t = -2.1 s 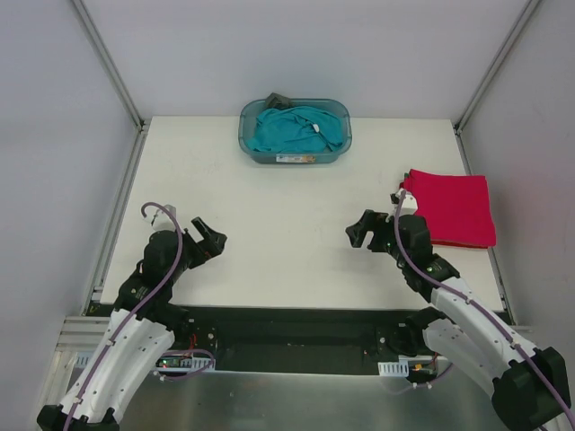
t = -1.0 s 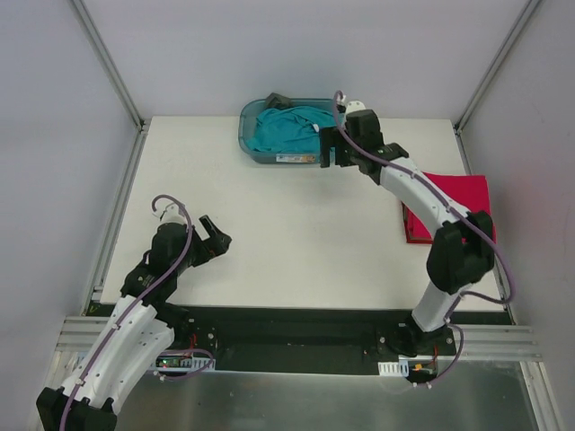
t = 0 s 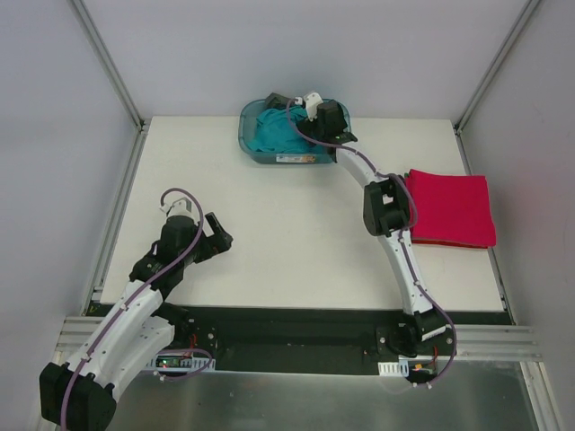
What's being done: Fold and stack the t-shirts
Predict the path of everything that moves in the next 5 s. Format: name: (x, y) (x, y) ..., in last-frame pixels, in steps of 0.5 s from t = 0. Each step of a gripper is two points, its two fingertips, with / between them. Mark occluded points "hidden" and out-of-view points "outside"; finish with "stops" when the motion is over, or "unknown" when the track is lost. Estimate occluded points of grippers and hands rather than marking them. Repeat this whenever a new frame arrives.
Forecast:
teal t-shirt: (296, 131) (295, 131) (293, 129) (292, 126) (292, 120) (295, 123) (302, 188) (304, 264) (311, 269) (306, 258) (301, 249)
robot's left gripper: (203, 247)/(230, 236) (201, 243)/(229, 233) (197, 240)/(225, 229) (196, 239)/(223, 227) (199, 239)/(226, 228) (203, 242)/(229, 231) (207, 243)/(231, 232) (220, 260)/(243, 249) (257, 289)/(283, 290) (250, 255)/(277, 250) (236, 229)/(263, 222)
robot's right gripper: (313, 134)/(334, 120) (315, 126)/(333, 112) (330, 123)/(330, 123) (324, 122)/(324, 122) (299, 44)/(299, 44) outside (309, 25)/(309, 25) (363, 203)/(363, 203) (395, 230)/(395, 230) (392, 233)/(392, 233) (384, 235)/(384, 235)

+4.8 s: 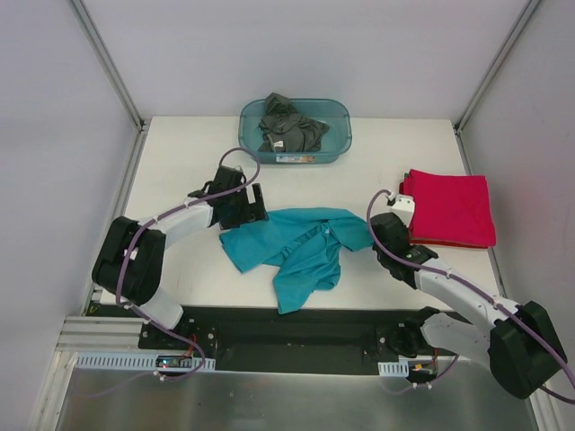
teal t-shirt: (301, 249) (302, 249) (303, 250) (303, 250) (303, 247) (309, 232) (333, 199) (314, 217) (299, 255) (296, 271) (296, 271)
robot's left gripper: (242, 224)/(269, 217) (235, 258)/(257, 249) (242, 270)/(260, 263) (246, 272)/(256, 267) (250, 258)/(250, 257) (222, 185)/(223, 185) (151, 149)/(152, 149) (126, 141)/(127, 141) (204, 179)/(204, 179) (224, 199)/(225, 199) (221, 204)/(222, 204)
robot's right gripper: (385, 235)/(385, 235) (381, 236)/(381, 236) (380, 237)/(380, 237) (380, 238)/(380, 238) (381, 237)/(381, 237) (403, 172)/(403, 172) (473, 124)/(473, 124) (477, 133)/(477, 133) (370, 165)/(371, 164) (356, 190)/(376, 188) (356, 208)/(371, 210)

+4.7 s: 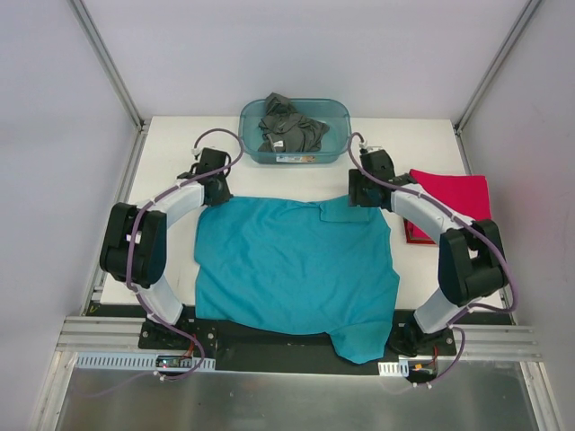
teal t-shirt: (296, 271) (296, 271) (296, 271) (296, 269) (296, 256) (296, 250) (296, 255) (296, 261) (296, 265) stops
robot's left gripper: (223, 199)/(224, 199) (222, 204)/(223, 204) (222, 203)/(223, 203) (220, 202)/(221, 202) (213, 180)/(214, 180) (217, 167)/(218, 167) (217, 194)/(217, 193) (209, 209)/(209, 208) (206, 213)/(206, 213) (205, 215)/(206, 215) (205, 220)/(205, 220)
robot's right gripper: (353, 201)/(370, 201) (357, 213)/(370, 214) (358, 217)/(366, 218) (363, 216)/(363, 216) (370, 181)/(370, 181) (371, 153)/(371, 153) (374, 190)/(374, 190) (382, 207)/(382, 207) (380, 233)/(380, 233) (381, 256)/(381, 256) (379, 273)/(379, 273)

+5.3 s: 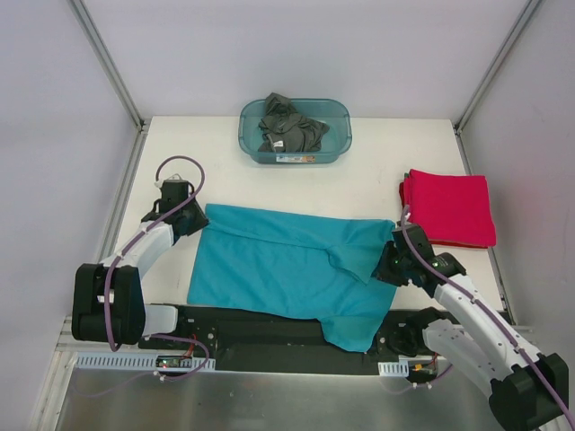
teal t-shirt: (296, 268) (296, 268) (296, 268) (297, 256) (298, 241) (299, 233) stops
robot's left gripper: (201, 224)/(207, 220) (197, 217)/(222, 202) (214, 219)/(237, 204) (208, 215)/(229, 198) (209, 202)/(229, 185) (203, 195)/(224, 178) (201, 228)/(223, 212) (196, 245)/(219, 228) stops
robot's right gripper: (372, 275)/(377, 277) (361, 251)/(390, 255) (352, 221)/(379, 227) (359, 211)/(384, 220) (355, 182)/(379, 190) (346, 187)/(372, 189) (311, 218)/(335, 210) (314, 219)/(332, 211) (321, 220)/(336, 212) (321, 215)/(331, 210) (323, 222)/(331, 219)

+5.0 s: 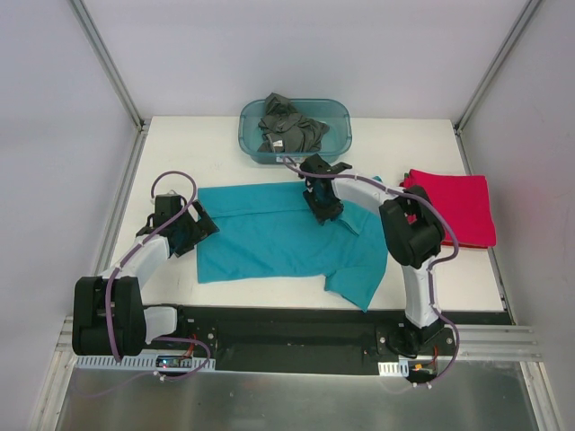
robot's left gripper: (193, 245)/(217, 228) (193, 245)/(217, 228) (194, 245)/(217, 228) (193, 245)/(217, 228) (192, 260)/(212, 240) (197, 281)/(209, 263) (196, 291)/(206, 278) (199, 288)/(205, 281) (202, 276)/(203, 275) (194, 265)/(195, 265) (189, 264)/(190, 263)
robot's right gripper: (323, 222)/(331, 219) (329, 219)/(329, 219) (323, 219)/(323, 219) (310, 217)/(333, 212) (339, 224)/(369, 221) (345, 234)/(375, 232) (346, 231)/(375, 232) (346, 231)/(375, 232) (344, 237)/(372, 237) (330, 263)/(357, 253) (336, 314)/(350, 298)

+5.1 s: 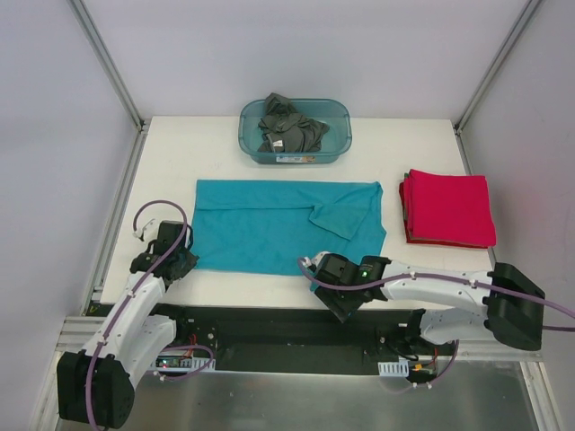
teal t-shirt: (294, 232) (294, 232) (289, 236) (288, 231) (286, 223) (285, 218) (283, 214) (282, 214) (282, 214) (282, 215) (295, 223)
robot's left gripper: (189, 263)/(190, 263) (188, 262)/(189, 262) (181, 261)/(182, 260) (182, 251)/(182, 250) (186, 233)/(187, 232) (185, 219)/(186, 219) (189, 219)/(189, 218) (177, 225)/(199, 205) (209, 206)/(233, 190) (220, 228)/(244, 214) (246, 268)/(269, 254)
robot's right gripper: (339, 315)/(352, 301) (341, 313)/(349, 305) (341, 313)/(341, 313) (345, 271)/(345, 271) (348, 227)/(348, 227) (347, 208)/(347, 208) (345, 195)/(345, 195) (331, 192)/(352, 180) (327, 227)/(354, 224) (324, 229)/(350, 229) (345, 210)/(369, 212)

